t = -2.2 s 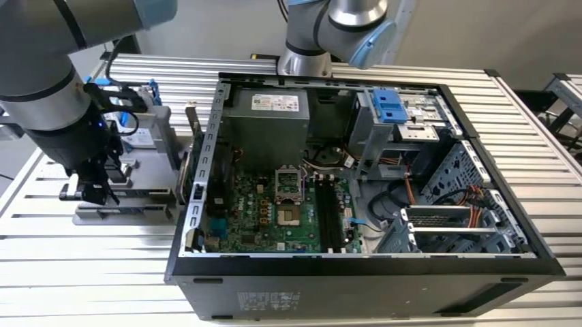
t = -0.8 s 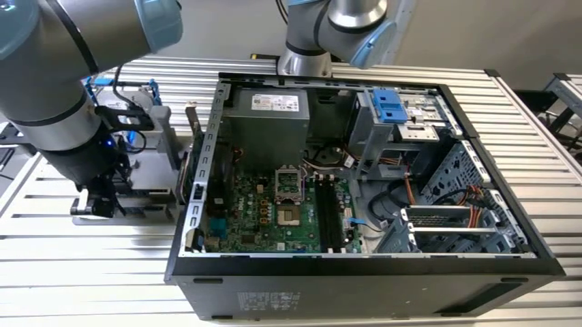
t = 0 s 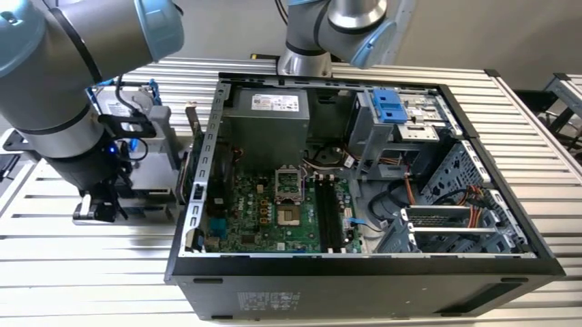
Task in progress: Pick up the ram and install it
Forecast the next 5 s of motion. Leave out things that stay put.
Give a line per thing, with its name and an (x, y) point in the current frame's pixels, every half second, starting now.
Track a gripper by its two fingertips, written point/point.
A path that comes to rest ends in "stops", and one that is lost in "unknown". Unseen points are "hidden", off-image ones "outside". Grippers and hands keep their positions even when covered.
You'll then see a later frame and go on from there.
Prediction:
gripper: (129, 182)/(114, 228) (130, 183)/(115, 229) (130, 184)/(115, 230) (130, 184)/(115, 230) (126, 210)/(126, 210) stops

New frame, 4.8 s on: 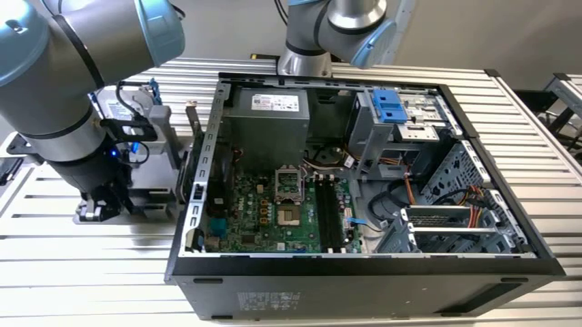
RAM stick: (124, 211) (122, 206) (119, 201) (116, 195) (111, 188) (105, 179) (98, 169) (92, 159) (83, 149) (76, 140) (71, 133)
gripper: (126, 210)/(126, 210) (124, 207)/(124, 207) (120, 200)/(120, 200) (117, 195)/(117, 195) (112, 188)/(112, 188) (106, 179)/(106, 179) (100, 169)/(100, 169) (94, 159)/(94, 159) (87, 148)/(87, 148) (81, 138)/(81, 138) (75, 129)/(75, 129)

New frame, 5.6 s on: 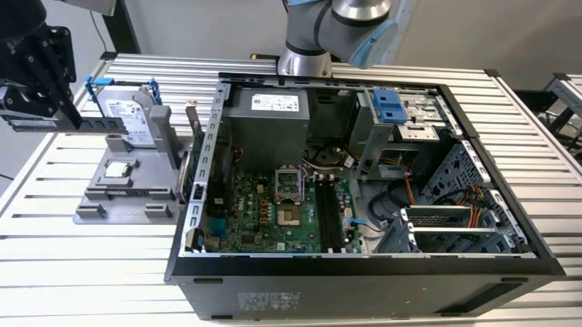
RAM stick: (65, 124) (74, 124) (83, 124) (92, 124) (106, 125) (121, 125) (135, 126) (148, 126) (162, 126) (178, 126) (190, 126)
gripper: (72, 124)/(72, 124) (73, 124)/(73, 124) (84, 124)/(84, 124) (99, 124)/(99, 124) (113, 124)/(113, 124) (129, 125)/(129, 125) (143, 125)/(143, 125) (156, 125)/(156, 125) (170, 125)/(170, 125) (185, 126)/(185, 126) (198, 126)/(198, 126)

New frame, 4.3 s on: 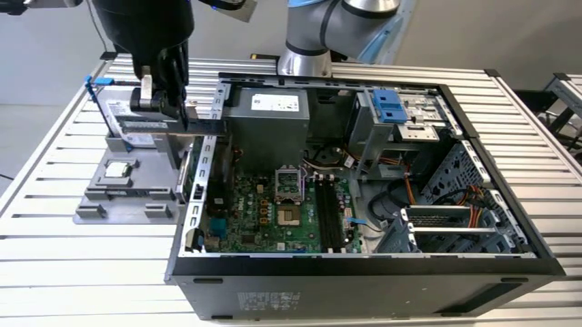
RAM stick: (171, 126) (187, 126) (195, 126) (206, 126) (221, 127) (237, 127) (253, 127) (270, 127) (287, 128) (304, 128) (321, 128)
gripper: (179, 126)/(179, 126) (194, 126)/(194, 126) (202, 126)/(202, 126) (213, 126)/(213, 126) (228, 127)/(228, 127) (242, 127)/(242, 127) (258, 127)/(258, 127) (274, 127)/(274, 127) (292, 128)/(292, 128) (309, 128)/(309, 128) (326, 128)/(326, 128)

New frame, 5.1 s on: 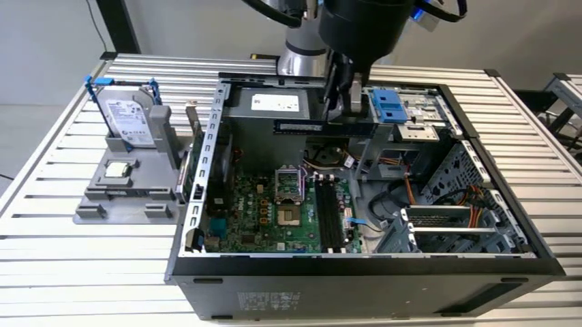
RAM stick: (325, 128) (341, 129) (352, 129) (357, 129) stops
gripper: (329, 129)/(329, 129) (345, 129)/(345, 129) (359, 129)/(359, 129) (361, 129)/(361, 129) stops

